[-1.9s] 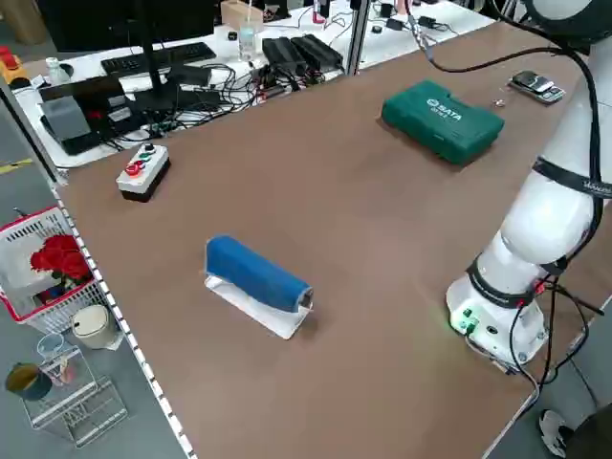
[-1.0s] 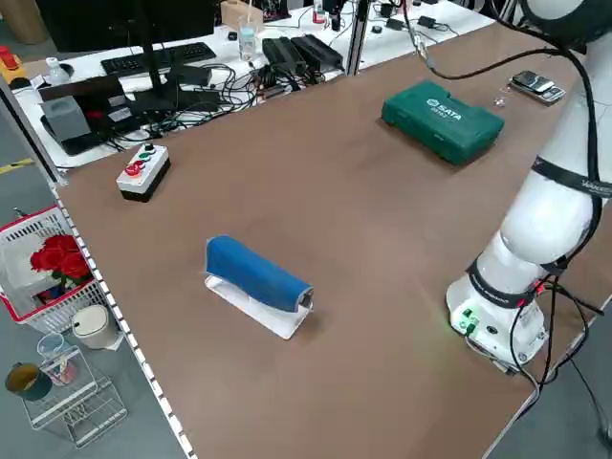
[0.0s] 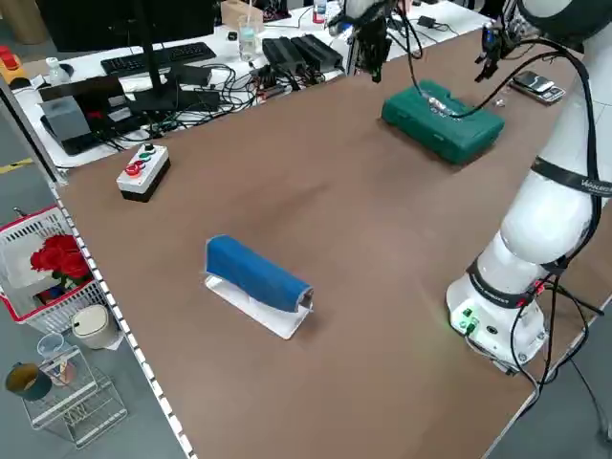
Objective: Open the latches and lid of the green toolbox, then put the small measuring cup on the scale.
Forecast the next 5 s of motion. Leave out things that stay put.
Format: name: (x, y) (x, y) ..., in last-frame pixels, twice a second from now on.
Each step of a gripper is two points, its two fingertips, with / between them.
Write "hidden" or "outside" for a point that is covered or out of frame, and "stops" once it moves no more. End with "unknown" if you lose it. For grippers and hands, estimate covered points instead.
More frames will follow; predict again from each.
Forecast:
green toolbox: (443, 121) (443, 121) (443, 121) (443, 121) (442, 121) (442, 120) (441, 118) (441, 116) (441, 113) (441, 110) (441, 107)
left gripper: (371, 78)/(378, 82) (380, 85)/(386, 89) (389, 92)/(395, 96) (397, 99)/(403, 103) (401, 103)/(408, 107) (401, 102)/(407, 106) stops
right gripper: (477, 81)/(476, 62) (473, 94)/(472, 75) (469, 106)/(468, 88) (467, 107)/(466, 91) (466, 106)/(464, 92) (465, 102)/(462, 91) (464, 99)/(460, 90) (462, 92)/(459, 86) (461, 82)/(458, 76) (461, 72)/(456, 65) (460, 63)/(455, 54)

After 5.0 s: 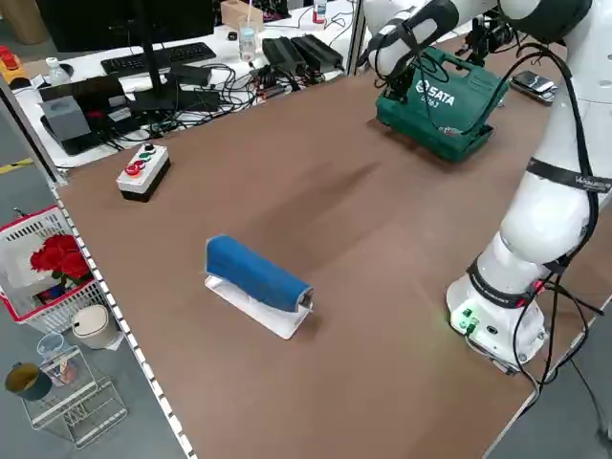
green toolbox: (441, 107) (439, 107) (436, 106) (431, 109) (428, 110) (427, 111) (425, 113) (425, 115) (425, 118) stops
left gripper: (399, 99)/(404, 103) (397, 99)/(403, 102) (395, 98)/(401, 101) (394, 94)/(401, 97) (394, 91)/(400, 94) (391, 92)/(398, 95) (386, 96)/(392, 99) (380, 100)/(387, 103) (374, 106)/(381, 108) (371, 111)/(377, 113) (370, 114)/(376, 117)
right gripper: (460, 63)/(455, 54) (460, 61)/(455, 47) (459, 60)/(455, 41) (453, 61)/(451, 41) (448, 57)/(447, 38) (447, 53)/(446, 34) outside outside outside outside outside

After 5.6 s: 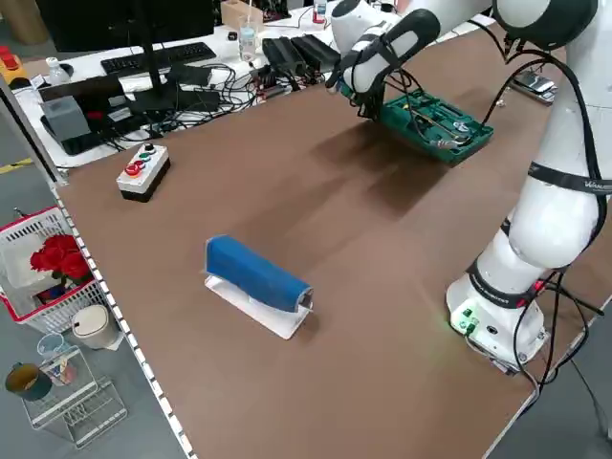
green toolbox: (427, 122) (427, 123) (424, 125) (421, 126) (418, 131) (415, 135) (412, 140) stops
small clear measuring cup: (501, 98) (501, 98) (501, 98) (501, 98) (501, 98) (501, 98) (501, 98) (502, 93) (503, 89) (513, 78) (528, 67)
left gripper: (368, 118)/(375, 120) (367, 118)/(374, 121) (364, 122)/(371, 125) (360, 126)/(367, 129) (356, 129)/(364, 132) (352, 132)/(361, 135) (348, 135)/(359, 139) (346, 102)/(363, 99) (344, 69)/(367, 59) (343, 49)/(369, 35) outside
right gripper: (506, 63)/(501, 49) (500, 75)/(499, 60) (498, 85)/(497, 72) (497, 95)/(495, 85) (499, 95)/(496, 87) (501, 95)/(497, 90) (503, 96)/(498, 92) (504, 91)/(500, 87) (506, 86)/(501, 83) (516, 74)/(511, 71) (532, 62)/(527, 59)

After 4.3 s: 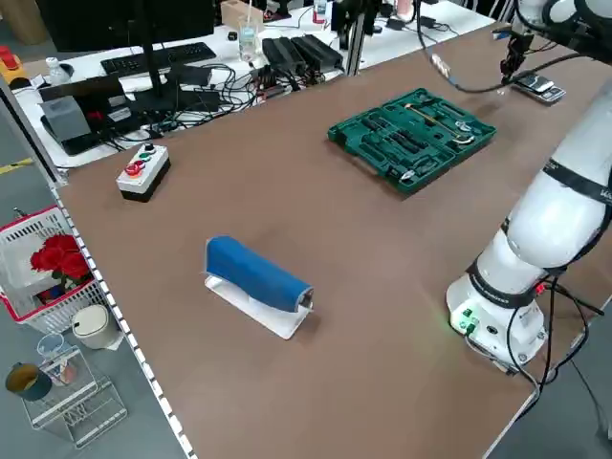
small clear measuring cup: (504, 87) (526, 65) (531, 71) (535, 76) stops
right gripper: (507, 83)/(502, 80) (530, 60)/(525, 57) (535, 66)/(530, 63) (539, 70)/(534, 67) (540, 73)/(535, 70) (540, 74)/(535, 71) (540, 73)/(535, 69) (540, 71)/(535, 66) (540, 71)/(535, 65) outside outside

